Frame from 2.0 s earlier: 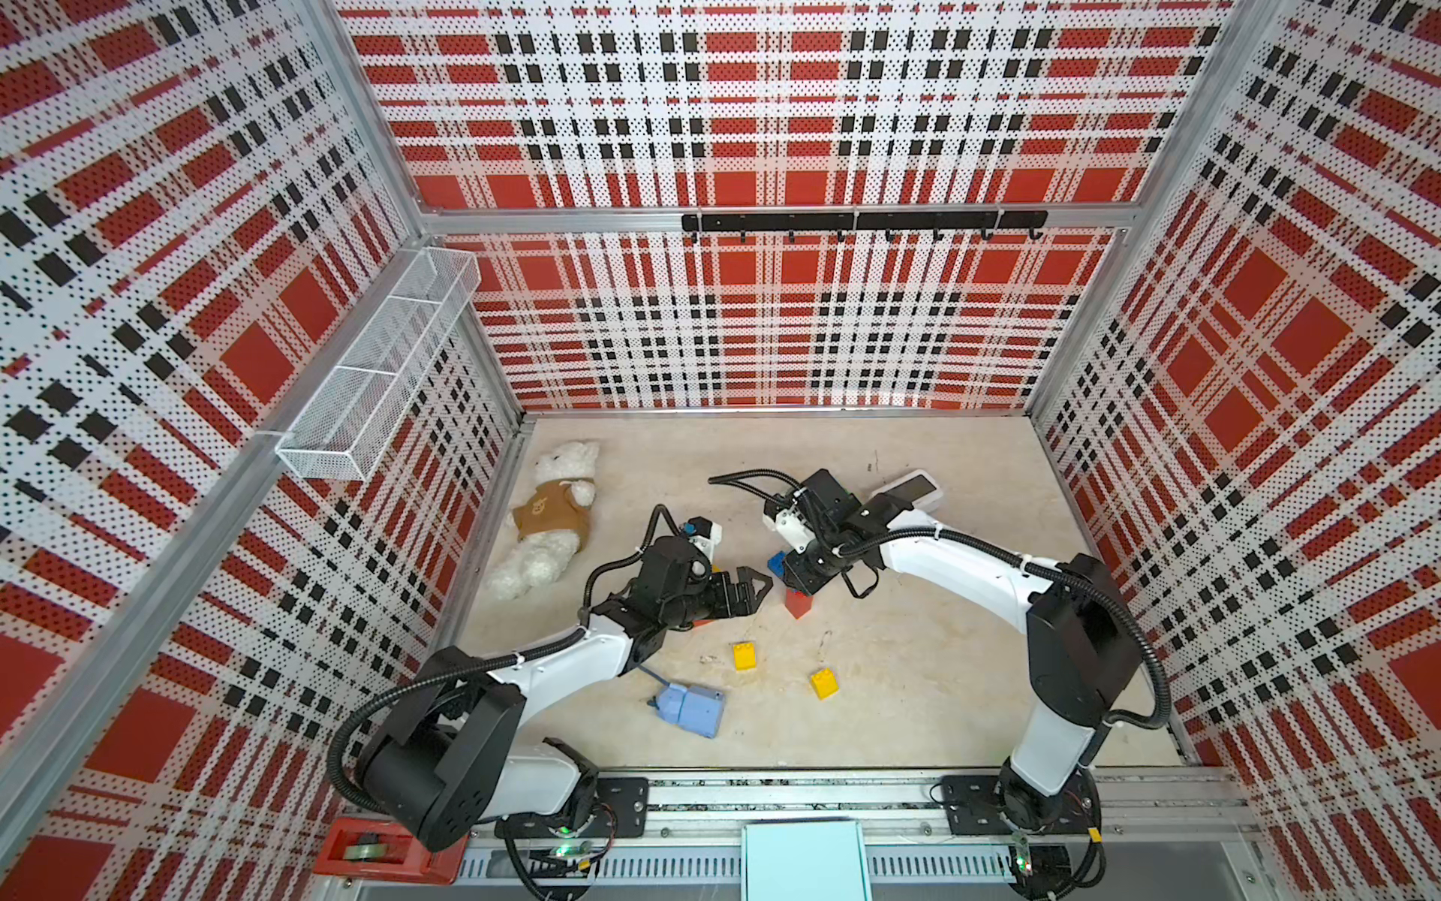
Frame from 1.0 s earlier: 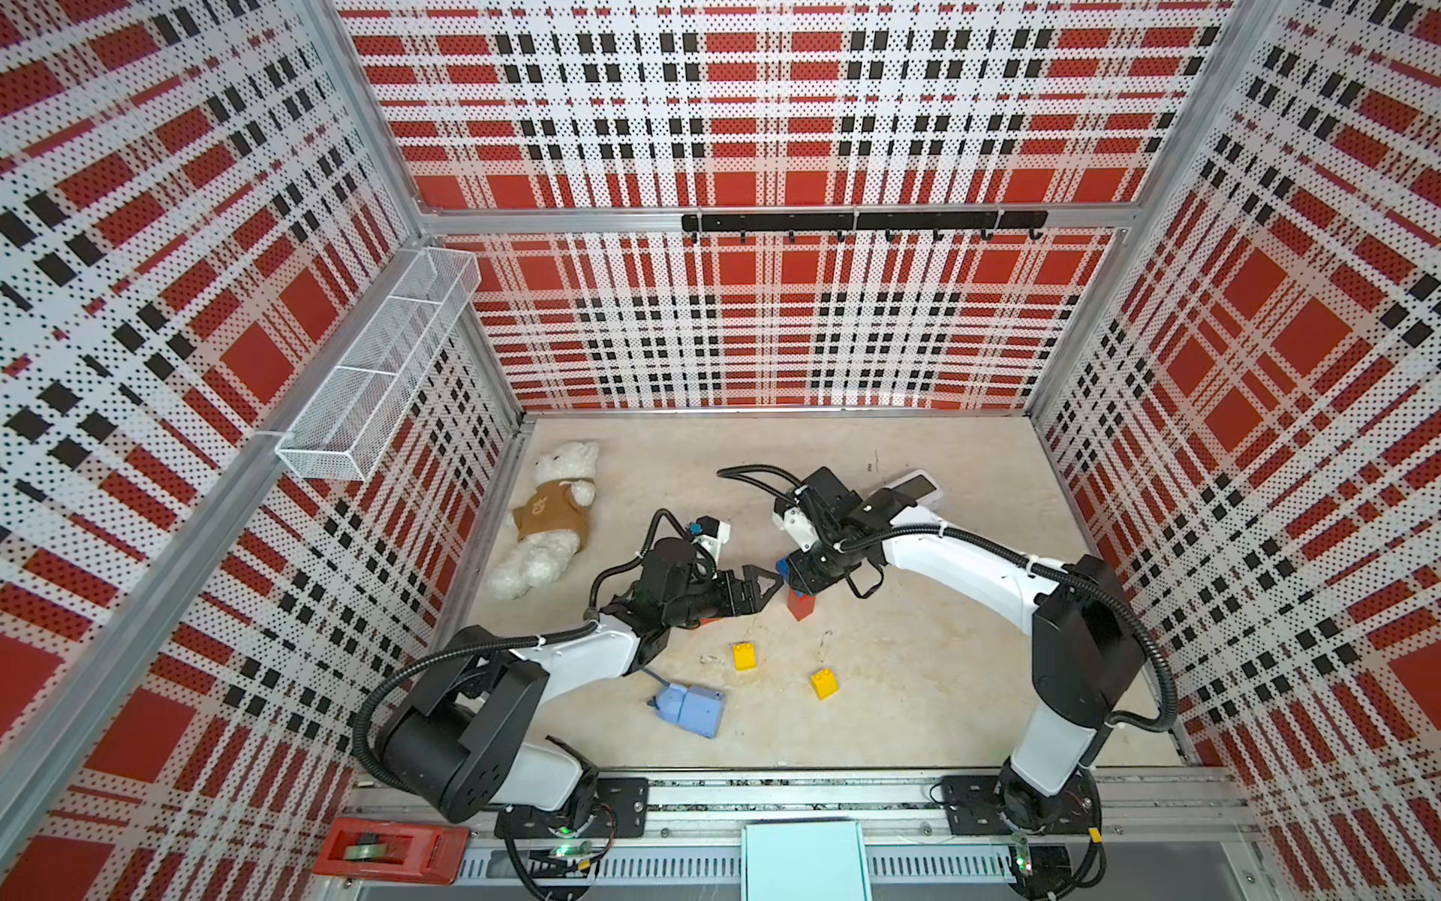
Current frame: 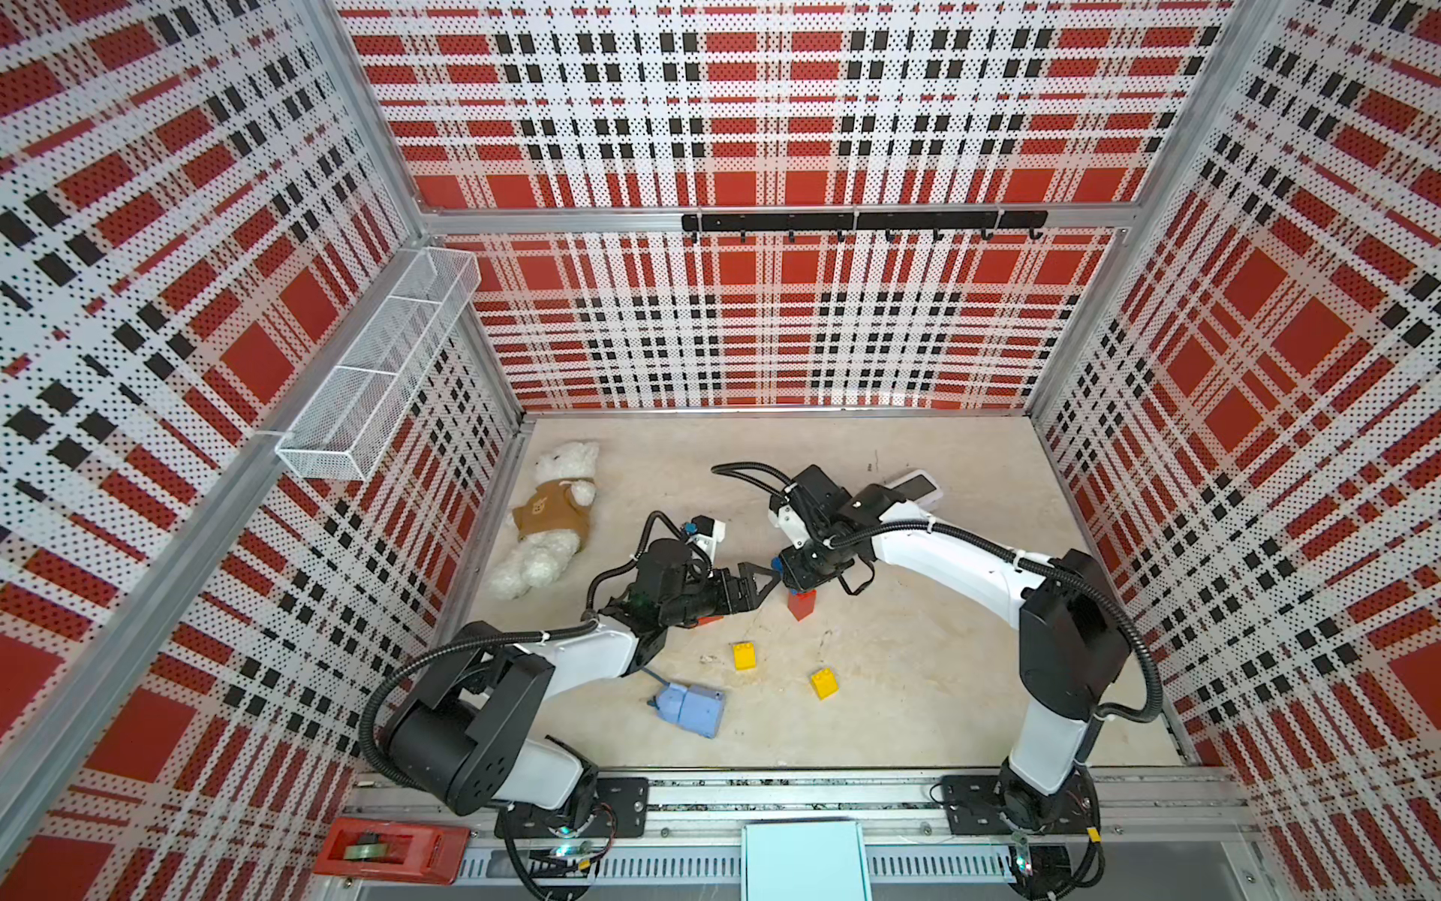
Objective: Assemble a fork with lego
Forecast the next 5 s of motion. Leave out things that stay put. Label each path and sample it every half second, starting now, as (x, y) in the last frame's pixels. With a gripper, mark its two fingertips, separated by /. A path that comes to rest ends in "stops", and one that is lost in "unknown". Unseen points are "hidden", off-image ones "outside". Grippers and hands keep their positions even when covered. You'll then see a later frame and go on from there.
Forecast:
small blue lego brick: (783, 565) (785, 565) (784, 565) (782, 565) (779, 564) (778, 564) (782, 566) (825, 589) (870, 614) stops
robot's right gripper: (785, 583)/(800, 576) (787, 582)/(802, 575) (786, 583)/(801, 576) (788, 587)/(802, 579) (788, 590)/(802, 581) (783, 588)/(797, 580) (793, 592)/(807, 584) (813, 584)/(829, 578) (857, 618)/(874, 615) stops

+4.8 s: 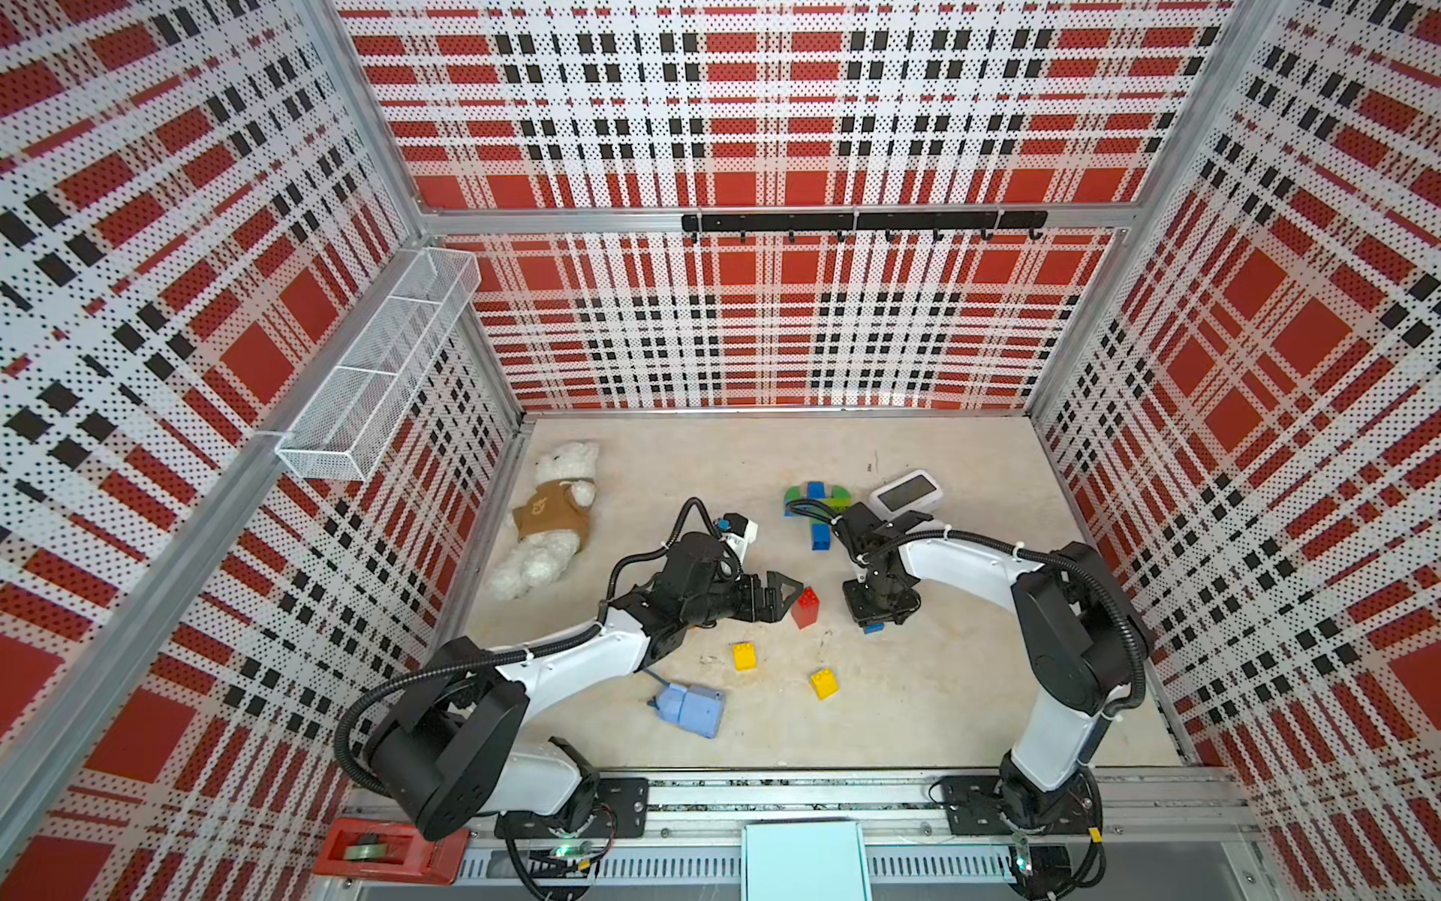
small blue lego brick: (871, 622) (871, 622) hidden hidden hidden (806, 590) (805, 589) (804, 589) (804, 588) hidden hidden
robot's left gripper: (761, 584)/(802, 589) (754, 578)/(794, 581) (731, 571)/(766, 564) (747, 591)/(779, 584) stops
robot's right gripper: (861, 621)/(881, 617) (860, 612)/(877, 607) (796, 565)/(814, 559) (795, 586)/(812, 579) stops

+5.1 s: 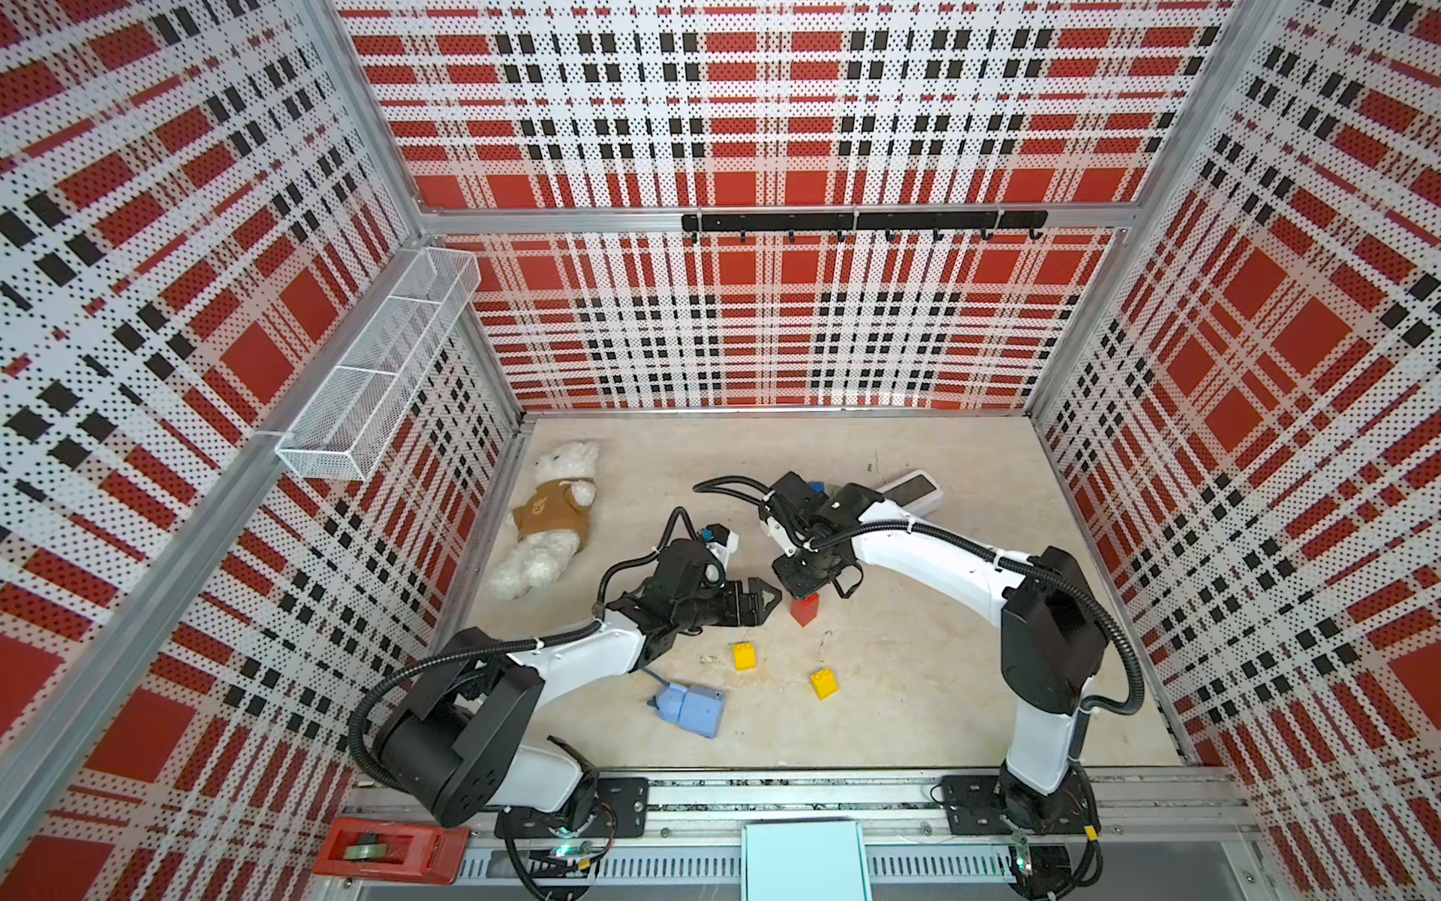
robot's left gripper: (742, 596)/(780, 596) (741, 596)/(780, 596) (741, 597)/(779, 597) (735, 589)/(773, 588) (730, 581)/(768, 580) (730, 583)/(767, 581) (730, 583)/(767, 582) (729, 583)/(766, 581) (716, 576)/(753, 571) (738, 592)/(776, 594) (737, 592)/(776, 594)

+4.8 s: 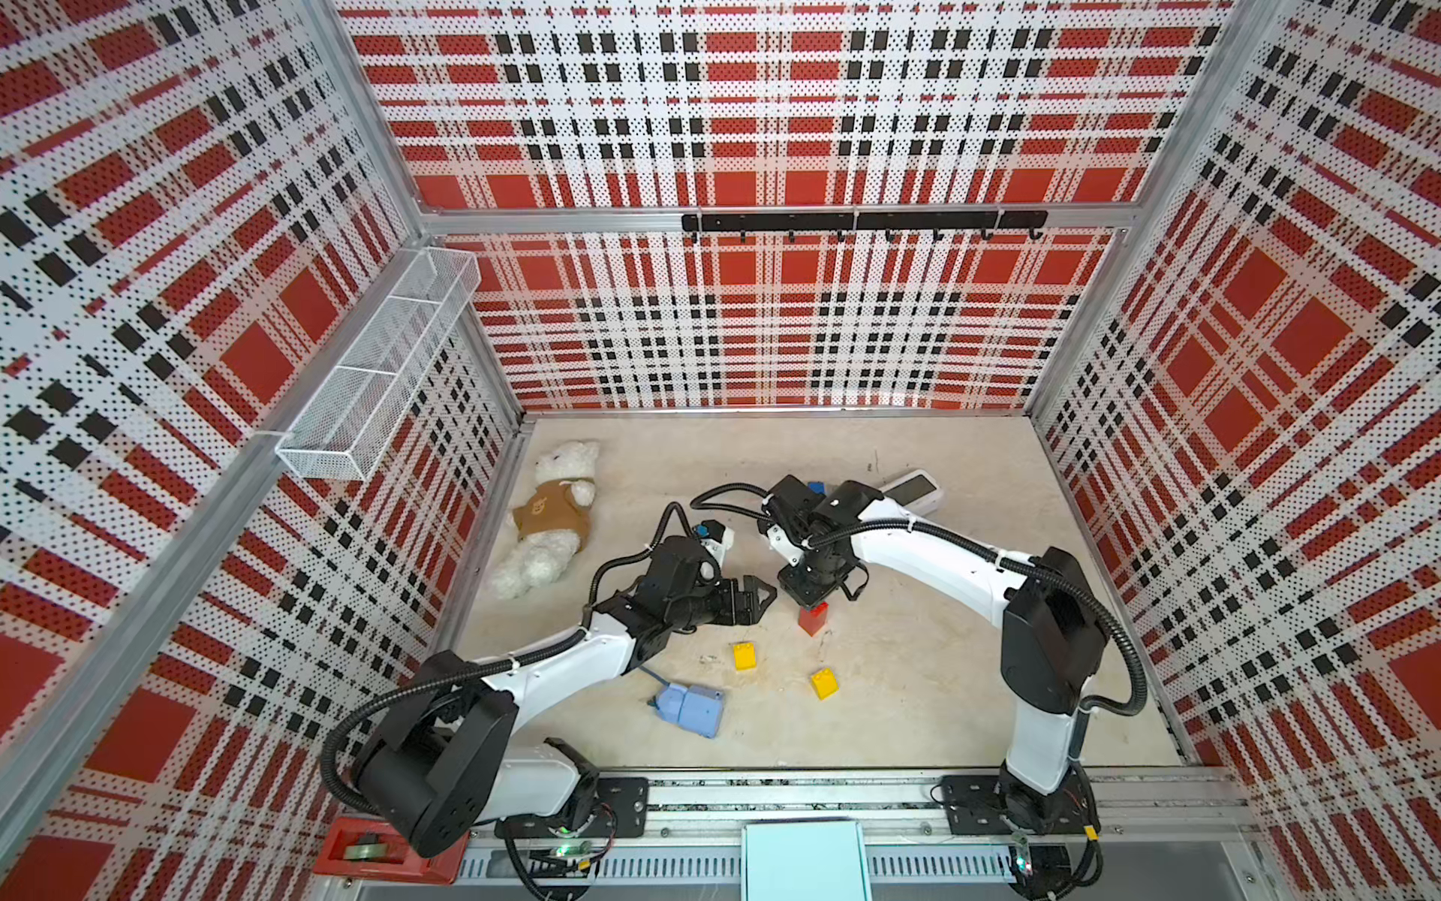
tall red lego block: (813, 615) (813, 615) (811, 619) (811, 619) (811, 619) (813, 618) (814, 618) (814, 616) (806, 604) (791, 585) (788, 581)
robot's left gripper: (737, 592)/(776, 594) (738, 591)/(777, 593) (739, 591)/(778, 593) (740, 589)/(779, 591) (736, 579)/(775, 580) (744, 584)/(783, 589) (757, 600)/(794, 607) (744, 591)/(779, 591) (741, 589)/(777, 588) (726, 580)/(760, 576) (730, 576)/(760, 568)
robot's right gripper: (798, 602)/(812, 590) (798, 602)/(812, 590) (798, 605)/(812, 594) (799, 607)/(812, 595) (801, 599)/(815, 588) (820, 602)/(836, 592) (860, 654)/(878, 646) (838, 662)/(855, 655) (824, 639)/(841, 633) (806, 613)/(822, 606) (809, 576)/(826, 570)

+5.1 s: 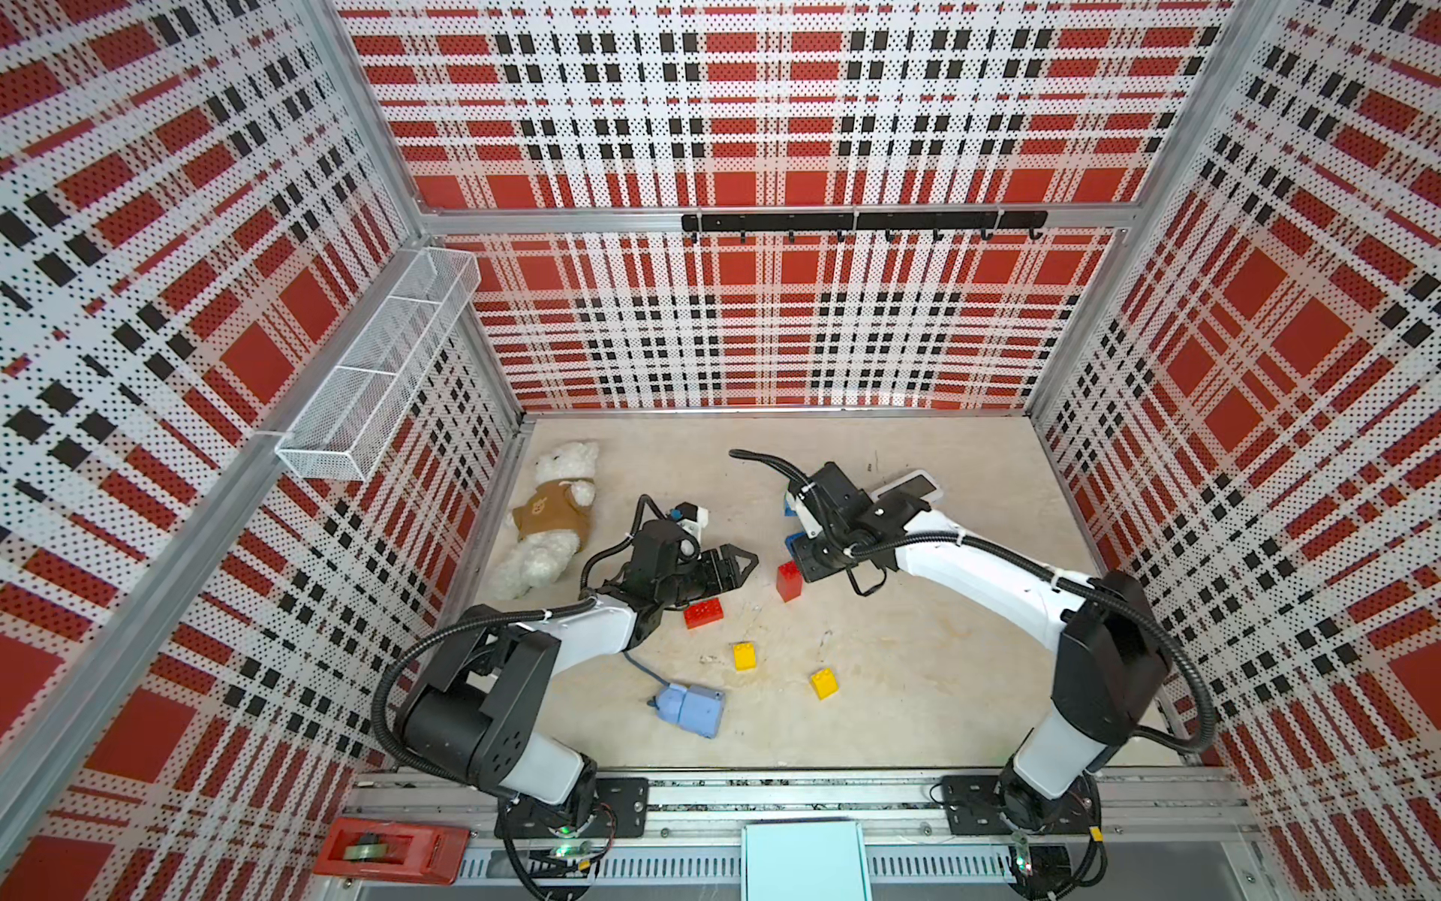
robot's right gripper: (798, 562)/(814, 556) (783, 558)/(799, 552) (779, 564)/(795, 557) (775, 563)/(791, 557) (776, 566)/(792, 559) (776, 566)/(792, 559) (776, 567)/(791, 559) stops

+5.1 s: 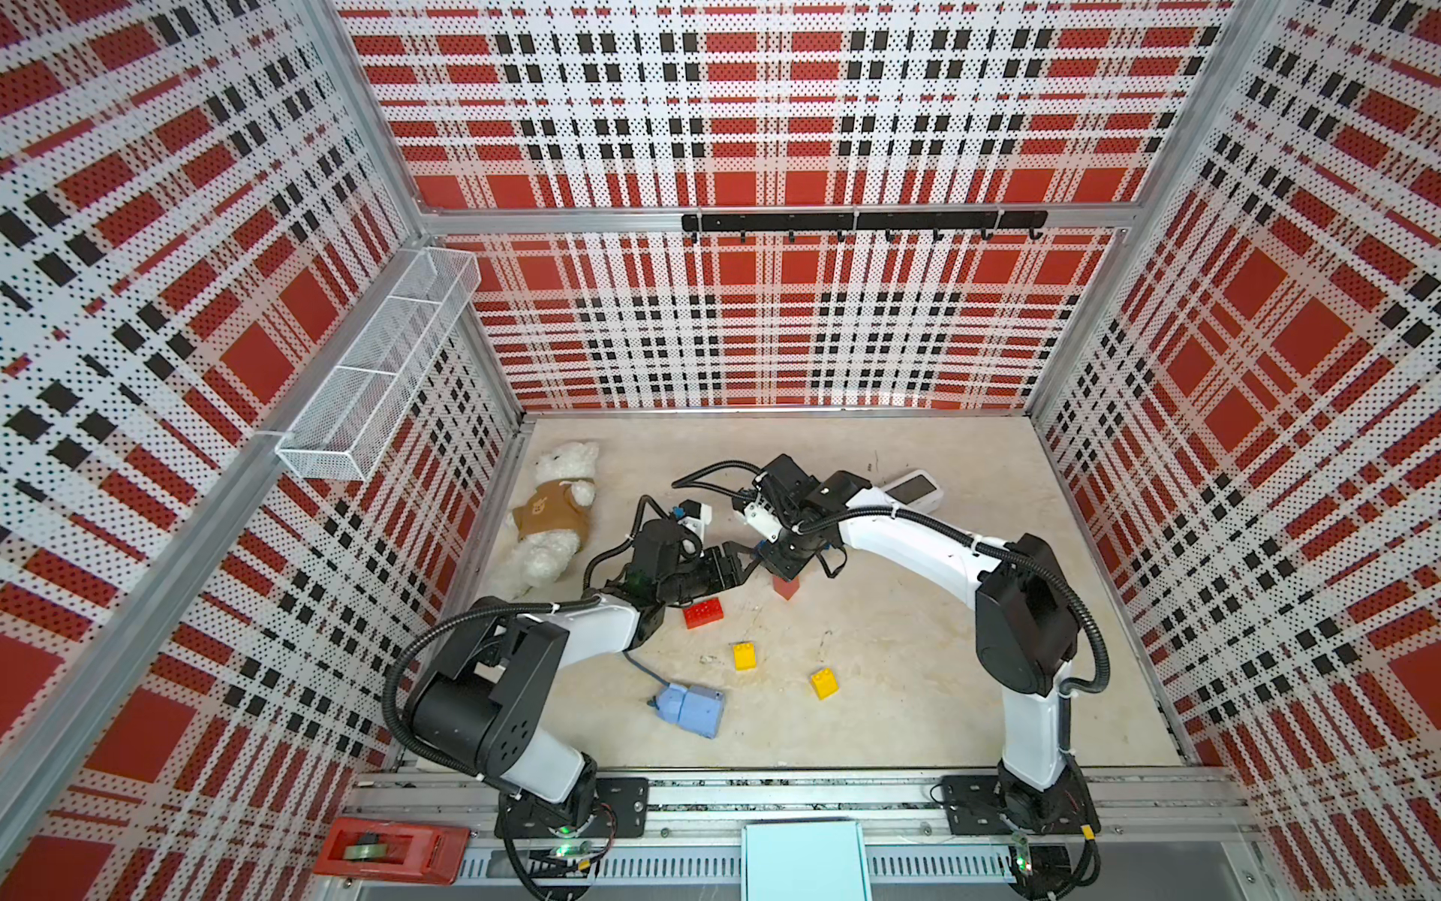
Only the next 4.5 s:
robot's left gripper: (737, 564)/(761, 555) (733, 570)/(765, 569) (721, 581)/(769, 590) (722, 582)/(770, 595) (731, 583)/(776, 593) (715, 576)/(756, 577) (708, 572)/(744, 567) stops
robot's right gripper: (774, 574)/(785, 562) (776, 566)/(789, 557) (782, 568)/(797, 561) (790, 563)/(805, 555) (791, 571)/(805, 560) (786, 546)/(796, 532) (778, 567)/(777, 550) (786, 575)/(786, 558) stops

